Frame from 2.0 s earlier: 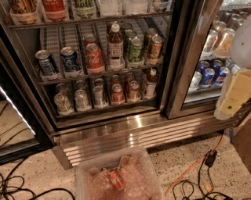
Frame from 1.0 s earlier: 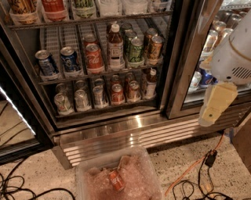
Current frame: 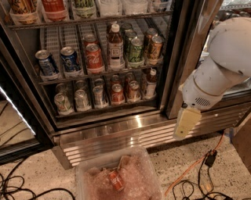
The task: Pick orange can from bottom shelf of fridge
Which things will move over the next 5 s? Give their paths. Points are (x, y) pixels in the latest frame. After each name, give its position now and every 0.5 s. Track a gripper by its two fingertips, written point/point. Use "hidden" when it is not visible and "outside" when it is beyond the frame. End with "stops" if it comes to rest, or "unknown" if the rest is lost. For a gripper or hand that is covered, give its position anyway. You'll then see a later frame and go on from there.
robot gripper: (178, 138)/(180, 88) (163, 132)/(170, 89) (151, 132)/(161, 93) (145, 133)/(156, 96) (147, 133)/(158, 96) (139, 133)/(154, 99) (131, 134)/(149, 102) (125, 134)/(143, 104) (122, 134)/(141, 105) (122, 133)/(141, 105) (125, 130)/(144, 103)

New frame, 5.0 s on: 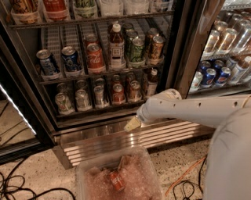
robot gripper: (125, 130)/(144, 103) (124, 124)/(143, 99) (122, 116)/(141, 93) (122, 116)/(144, 95) (122, 116)/(146, 97) (122, 116)/(148, 97) (120, 115)/(147, 96) (118, 112)/(145, 96) (116, 109)/(145, 96) (116, 107)/(146, 96) (114, 107)/(144, 95)

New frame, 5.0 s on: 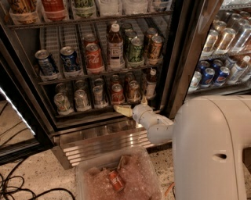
robot gripper: (114, 107)/(144, 95) (114, 107)/(144, 95) (113, 107)/(144, 95) (115, 104)/(141, 94) (117, 102)/(141, 93) (120, 99)/(141, 93) (121, 99)/(143, 93) (122, 97)/(144, 93) (122, 96)/(142, 91) (121, 94)/(141, 89) (121, 93)/(141, 89)

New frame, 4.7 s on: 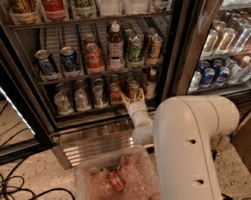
orange can: (133, 91) (133, 91) (133, 91) (133, 90) (134, 90) (134, 90) (133, 89) (134, 89) (135, 91) (137, 94) (140, 96)
orange can: (129, 82) (129, 82) (129, 82) (129, 82) (129, 82) (129, 82) (130, 82) (130, 82) (131, 84) (132, 88) (133, 90)
robot gripper: (121, 93)/(141, 89) (121, 93)/(141, 89) (122, 94)/(140, 90) (123, 93)/(140, 90) (125, 92)/(141, 89) (126, 91)/(141, 89) (126, 90)/(141, 88) (126, 91)/(142, 87) (127, 93)/(143, 88) (129, 96)/(146, 91) (131, 99)/(148, 93)

